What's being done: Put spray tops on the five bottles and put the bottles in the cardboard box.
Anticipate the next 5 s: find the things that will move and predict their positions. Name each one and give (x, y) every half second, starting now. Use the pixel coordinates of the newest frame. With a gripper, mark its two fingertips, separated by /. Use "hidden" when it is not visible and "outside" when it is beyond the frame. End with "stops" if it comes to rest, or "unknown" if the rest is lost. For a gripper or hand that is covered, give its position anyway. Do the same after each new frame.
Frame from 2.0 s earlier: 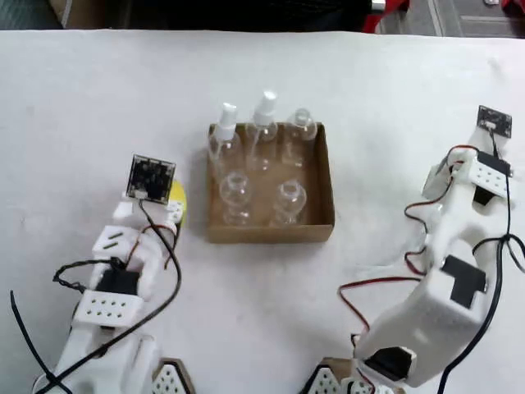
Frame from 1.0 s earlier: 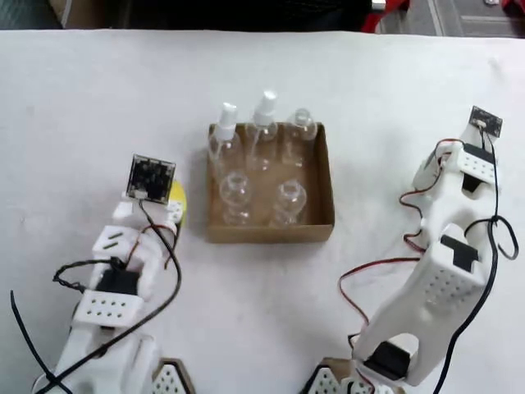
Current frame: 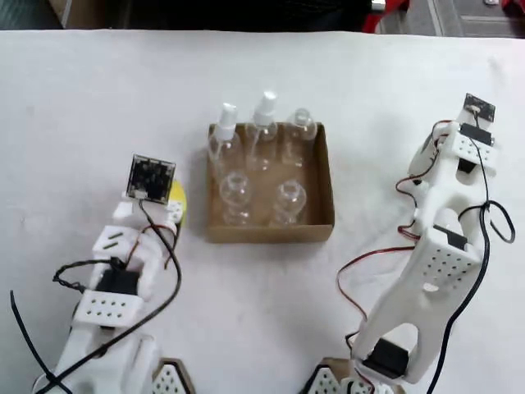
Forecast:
white spray top with tube: hidden hidden (441, 138) (426, 138) (409, 161) (408, 173) (396, 167) (332, 145) (292, 163) (280, 190) (278, 193)
left gripper: (159, 177)/(174, 179) (159, 177)/(174, 179) (159, 177)/(174, 179) (157, 180)/(175, 183) (147, 183)/(174, 187) (130, 183)/(166, 185) (132, 183)/(170, 189) (197, 190)/(237, 217) (232, 210)/(266, 240) (238, 214)/(270, 244) (237, 222)/(269, 253)
right gripper: (425, 156)/(443, 163) (431, 154)/(445, 160) (446, 117)/(463, 123) (432, 98)/(453, 104) (409, 111)/(432, 116) (409, 126)/(431, 129) (392, 122)/(415, 123) (326, 94)/(349, 90) (280, 123)/(300, 116) (260, 162)/(278, 151) (257, 167)/(275, 156)

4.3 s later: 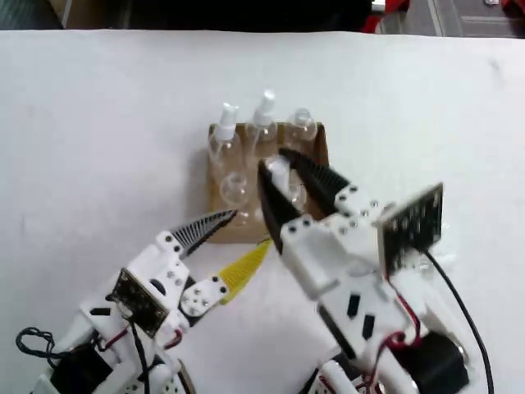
white spray top with tube: (281, 188) (278, 192) (276, 196) (275, 199) (275, 199) (270, 201) (288, 201) (320, 154) (342, 74) (317, 44) (307, 44)
left gripper: (238, 210)/(271, 240) (237, 219)/(269, 249) (236, 228)/(268, 259) (238, 233)/(268, 266) (250, 227)/(276, 263) (253, 224)/(264, 244) (246, 220)/(249, 226) (258, 246)/(264, 260) (265, 262)/(290, 305) (188, 192)/(230, 214) (194, 189)/(236, 209)
right gripper: (262, 160)/(280, 149) (258, 165)/(276, 154) (255, 171)/(273, 159) (253, 175)/(271, 163) (253, 175)/(271, 163) (247, 179)/(265, 166) (269, 175)/(288, 162) (308, 119)/(332, 108) (331, 30)/(360, 23) (305, 3)/(332, 0) (289, 9)/(313, 0)

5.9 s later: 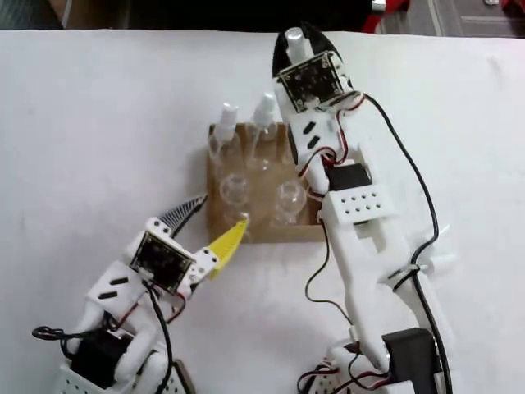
white spray top with tube: (299, 61) (294, 79) (297, 90) (300, 102) (302, 112) (304, 119) (308, 124) (305, 126) (300, 126) stops
left gripper: (208, 195)/(248, 219) (208, 195)/(248, 219) (208, 196)/(248, 219) (208, 196)/(248, 220) (209, 196)/(248, 220) (209, 195)/(249, 218) (209, 195)/(250, 219) (224, 211)/(259, 242) (258, 253)/(285, 299) (247, 234)/(286, 282) (232, 221)/(282, 265)
right gripper: (281, 32)/(303, 21) (277, 48)/(294, 40) (283, 61)/(299, 54) (288, 74)/(304, 68) (293, 85)/(310, 81) (296, 89)/(320, 84) (301, 88)/(337, 79) (309, 92)/(358, 81) (340, 148)/(385, 139) (336, 189)/(352, 183) (278, 229)/(285, 224)

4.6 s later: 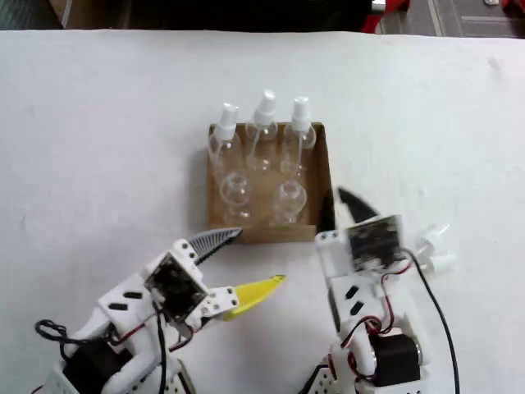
left gripper: (243, 230)/(285, 277) (229, 219)/(281, 262) (145, 175)/(204, 178) (132, 173)/(192, 173) (152, 182)/(215, 195) (172, 190)/(238, 217) (150, 183)/(220, 198) (61, 189)/(108, 157) (65, 184)/(116, 155) (198, 222)/(256, 267) (222, 264)/(246, 330)
right gripper: (328, 195)/(339, 187) (266, 238)/(272, 233) (262, 251)/(267, 245) (274, 233)/(280, 229) (264, 240)/(270, 236) (254, 247)/(260, 242) (249, 251)/(253, 246) (249, 251)/(253, 246) (296, 208)/(312, 208) (322, 197)/(366, 181) (413, 175)/(453, 187)

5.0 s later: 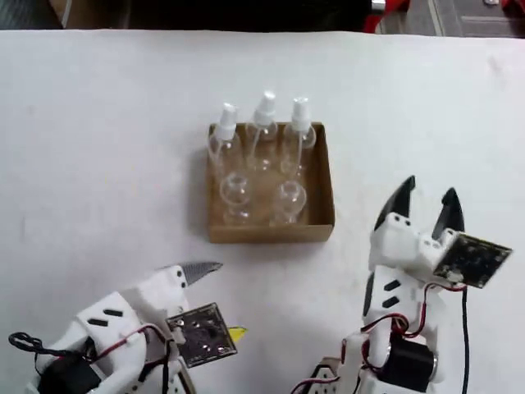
left gripper: (222, 264)/(246, 330) (227, 240)/(275, 300) (218, 220)/(272, 269) (208, 199)/(270, 238) (186, 179)/(244, 203) (228, 206)/(274, 245) (199, 198)/(253, 223) (120, 178)/(175, 172) (62, 183)/(103, 153) (67, 181)/(112, 154) (73, 179)/(120, 155)
right gripper: (413, 175)/(453, 187) (413, 172)/(450, 186) (339, 211)/(370, 199) (265, 250)/(290, 213) (267, 240)/(299, 211) (305, 214)/(344, 192) (440, 177)/(477, 194) (498, 190)/(523, 217) (490, 189)/(516, 215) (457, 182)/(485, 201) (425, 176)/(455, 187)

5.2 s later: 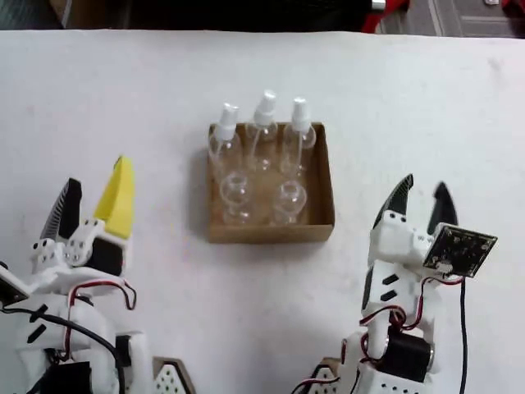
left gripper: (75, 178)/(123, 155) (75, 178)/(123, 155) (87, 172)/(121, 157) (100, 165)/(118, 159) (110, 160)/(116, 161) (112, 160)/(117, 161) (117, 152)/(122, 153) (128, 156)/(134, 157) (139, 159)/(146, 160) (145, 159)/(152, 161) (144, 154)/(150, 156)
right gripper: (412, 173)/(442, 181) (422, 176)/(466, 192) (416, 175)/(447, 187) (410, 174)/(429, 181) (407, 174)/(415, 176) (406, 174)/(414, 176) (385, 172)/(393, 174) (384, 173)/(392, 175) (383, 174)/(390, 175) (391, 167)/(399, 168) (413, 149)/(423, 149)

